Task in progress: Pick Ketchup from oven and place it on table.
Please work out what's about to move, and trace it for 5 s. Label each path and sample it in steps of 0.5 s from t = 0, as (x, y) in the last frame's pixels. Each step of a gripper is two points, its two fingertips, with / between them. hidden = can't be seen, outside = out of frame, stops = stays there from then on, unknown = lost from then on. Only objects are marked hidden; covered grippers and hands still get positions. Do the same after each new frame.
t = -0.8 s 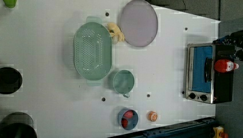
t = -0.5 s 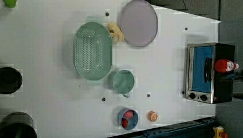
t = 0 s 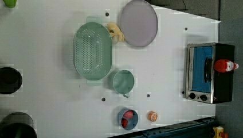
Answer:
red ketchup bottle: (225, 66) (225, 66) (226, 66) (227, 67) (228, 67) (230, 67) (236, 66) hidden (211, 50) (188, 60) (169, 68)
black robot gripper: outside outside outside outside (230, 60)/(232, 76) (231, 61)/(232, 74) (236, 59)/(237, 74) outside (205, 49)/(220, 65) (181, 59)/(195, 71) (163, 67)/(174, 76)

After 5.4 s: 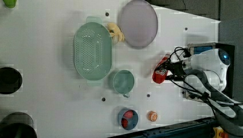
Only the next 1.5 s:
red ketchup bottle: (161, 71) (157, 68) (155, 68) (155, 68)
black robot gripper: (155, 70)/(166, 78) (154, 66)/(164, 76) (168, 58)/(178, 72) (182, 50)/(192, 66)

